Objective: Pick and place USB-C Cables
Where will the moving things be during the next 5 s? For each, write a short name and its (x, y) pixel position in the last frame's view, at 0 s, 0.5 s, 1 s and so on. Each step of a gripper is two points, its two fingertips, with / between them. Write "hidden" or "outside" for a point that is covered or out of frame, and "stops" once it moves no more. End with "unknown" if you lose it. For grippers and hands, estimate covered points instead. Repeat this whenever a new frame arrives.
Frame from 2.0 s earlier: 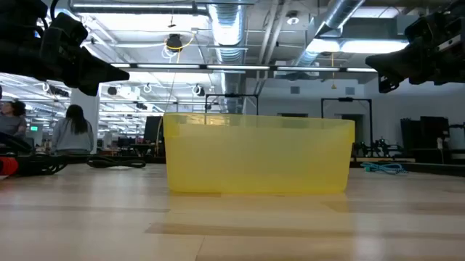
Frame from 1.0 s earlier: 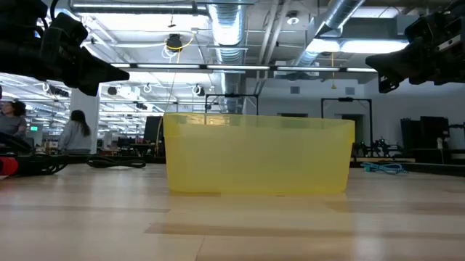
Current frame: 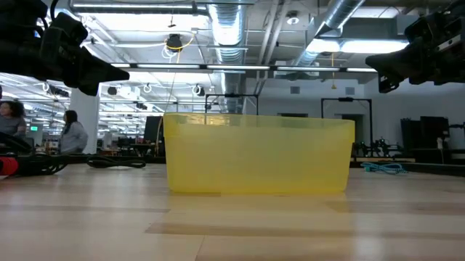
thin black coiled cable: (116, 162) (116, 162) (116, 162) (116, 162) (116, 162) (116, 162) (116, 162) (117, 162) (118, 162) (123, 160) (157, 129)
robot's left gripper: (128, 77)/(128, 77) (129, 72)/(129, 72) (129, 75)/(129, 75) (128, 78)/(128, 78) (132, 82)/(134, 80) (147, 99)/(151, 97) (140, 122)/(148, 123) (132, 139)/(142, 141) (120, 157)/(127, 161) (134, 165)/(135, 166) (168, 131)/(168, 131)
robot's right gripper: (370, 62)/(368, 64) (370, 62)/(368, 64) (365, 48)/(363, 48) (354, 63)/(353, 65) (347, 82)/(347, 85) (339, 78)/(339, 86) (335, 70)/(335, 84) (326, 79)/(329, 92) (323, 84)/(326, 99) (306, 95)/(311, 108) (296, 90)/(299, 100)

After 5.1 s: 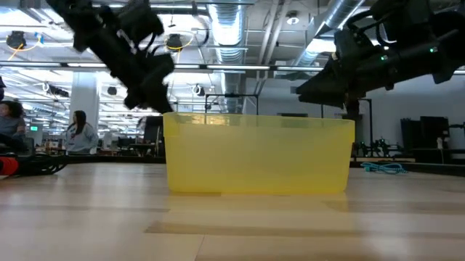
thin black coiled cable: (166, 122) (203, 80) (221, 111) (240, 142) (258, 173) stops
teal coiled cable: (384, 168) (384, 168) (384, 168) (384, 168) (384, 168) (384, 168) (384, 168) (384, 168) (381, 169) (379, 169) (355, 157)
robot's left gripper: (178, 118)/(178, 118) (217, 78)/(217, 78) (233, 103)/(234, 103) (250, 93)/(250, 92) (255, 98)/(259, 94) (233, 34)/(239, 30) (223, 49)/(229, 45) (222, 58)/(228, 57) (211, 51)/(216, 49) (216, 46)/(220, 42) (221, 48)/(223, 44)
robot's right gripper: (297, 91)/(300, 99) (301, 103)/(305, 109) (291, 64)/(295, 71) (295, 70)/(297, 73) (302, 80)/(304, 83) (337, 113)/(344, 113) (368, 134)/(387, 130) (369, 155)/(388, 149) (373, 175)/(388, 166) (381, 177)/(391, 172) (354, 159)/(355, 159)

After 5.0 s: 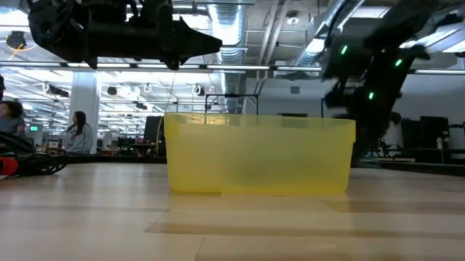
teal coiled cable: (355, 157) (291, 58) (277, 49) (274, 29) (270, 27) (270, 25) (271, 23) (272, 25) (264, 46) (247, 74) (244, 97)
robot's left gripper: (221, 48)/(223, 44) (242, 54)/(245, 49) (260, 37)/(261, 30) (263, 28)/(263, 23) (263, 26)/(262, 19) (264, 23)/(261, 12) (267, 17)/(266, 7) (267, 13)/(267, 13) (264, 56)/(264, 56) (245, 69)/(245, 69) (257, 79)/(257, 79)
robot's right gripper: (354, 159)/(355, 159) (299, 62)/(299, 63) (284, 55)/(284, 55) (284, 34)/(284, 35) (278, 35)/(279, 35) (277, 34)/(278, 35) (277, 31)/(277, 32) (279, 31)/(279, 32) (300, 32)/(304, 33) (326, 8)/(332, 14) (337, 19)/(338, 24)

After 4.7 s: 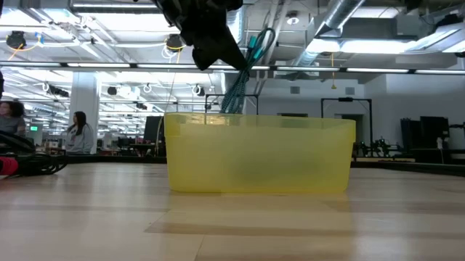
teal coiled cable: (245, 76) (243, 110) (252, 151) (257, 176) stops
robot's left gripper: (244, 66)/(244, 66) (247, 102)/(247, 102) (247, 129)/(246, 128) (259, 110)/(258, 112) (266, 117)/(266, 118) (254, 139)/(255, 139) (252, 159)/(254, 164) (246, 166)/(247, 167) (233, 152)/(234, 153) (243, 114)/(243, 115) (254, 121)/(253, 120)
robot's right gripper: outside (331, 27)/(332, 31) (333, 87)/(335, 89) (361, 127)/(370, 129) (363, 127)/(374, 130) (352, 123)/(365, 127) (348, 120)/(360, 125) (340, 115)/(351, 122) (337, 118)/(350, 122) (329, 108)/(341, 116) (328, 106)/(341, 113)

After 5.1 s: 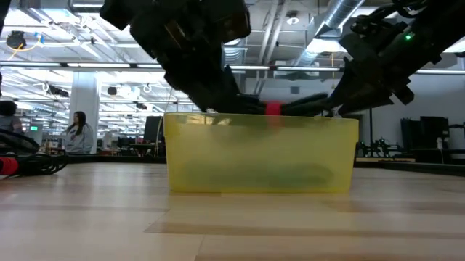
translucent yellow plastic bin: (261, 154) (261, 154) (257, 154) (251, 154) (246, 154) stops
teal coiled cable: (259, 176) (259, 176) (256, 176) (251, 175) (246, 175) stops
black cable with red strap: (272, 111) (266, 150) (259, 160) (251, 162) (243, 165) stops
black cable with red strap: (10, 165) (10, 165) (8, 166) (6, 166) (4, 167) (5, 167) (10, 151) (67, 99) (135, 77) (201, 64) (237, 93)
robot's left gripper: (247, 127)/(246, 125) (243, 129)/(244, 129) (220, 104)/(220, 109) (124, 106)/(127, 112) (34, 160)/(42, 165) (37, 172)/(41, 177) (68, 166)/(68, 166) (146, 95)/(146, 95) (202, 14)/(202, 14) (261, 48)/(261, 48) (308, 75)/(308, 75)
robot's right gripper: (328, 105)/(340, 112) (327, 104)/(339, 111) (327, 104)/(339, 111) (326, 110)/(338, 116) (317, 123)/(329, 126) (304, 118)/(315, 122) (291, 128)/(304, 132) (290, 141)/(302, 143) (289, 139)/(300, 142) (294, 143)/(305, 145) (323, 159)/(334, 158)

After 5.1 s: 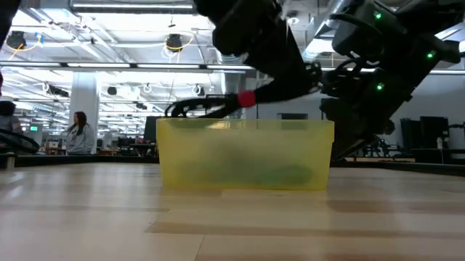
black cable with red strap: (243, 100) (251, 147) stops
robot's left gripper: (306, 86)/(306, 86) (302, 98)/(302, 101) (303, 93)/(306, 96) (263, 50)/(265, 48) (227, 26)/(228, 20) (228, 58)/(230, 56) (228, 62)/(230, 59) (226, 67)/(229, 65) (226, 69)/(228, 67) stops
robot's right gripper: (324, 159)/(335, 158) (326, 158)/(337, 158) (328, 159)/(339, 158) (337, 132)/(350, 130) (326, 120)/(339, 119) (369, 149)/(378, 145) (437, 127)/(443, 123) outside outside outside (435, 155)/(434, 155)

